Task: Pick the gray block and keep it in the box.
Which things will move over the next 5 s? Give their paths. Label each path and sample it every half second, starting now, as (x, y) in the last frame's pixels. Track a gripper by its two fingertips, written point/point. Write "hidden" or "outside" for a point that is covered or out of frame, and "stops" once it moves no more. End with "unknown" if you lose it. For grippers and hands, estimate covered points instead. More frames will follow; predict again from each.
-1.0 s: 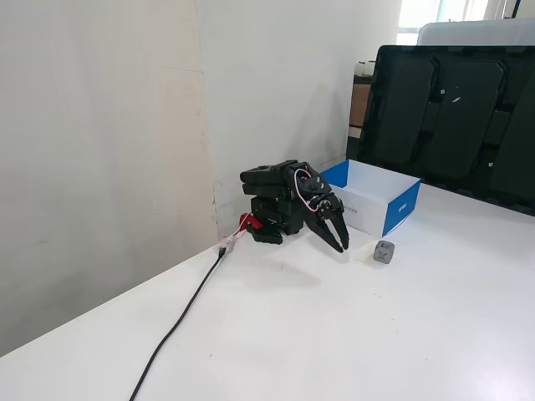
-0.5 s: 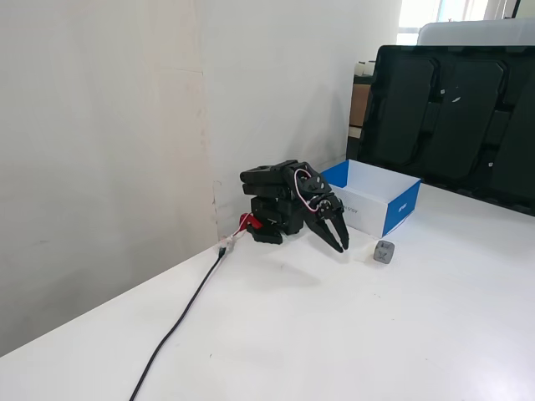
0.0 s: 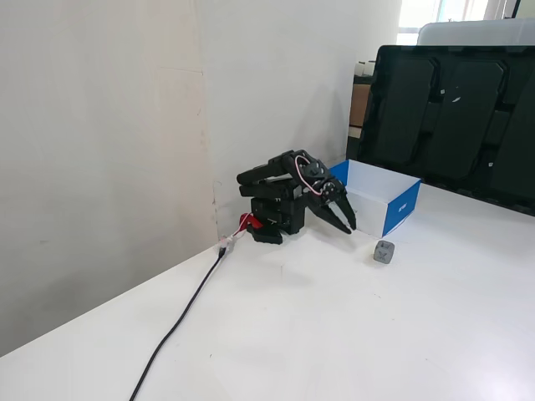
gray block: (384, 252) (384, 252) (384, 252) (384, 252) (381, 249) (384, 176) (359, 157) hidden hidden hidden hidden
black robot gripper: (350, 233)/(354, 230) (363, 196)/(368, 193) (366, 221)/(397, 216) (369, 249)/(405, 251) (371, 252)/(392, 256) (376, 185)/(396, 179) (358, 167)/(368, 161) (368, 176)/(389, 160) (356, 205)/(371, 194) (343, 233)/(353, 227) (334, 256)/(339, 253)

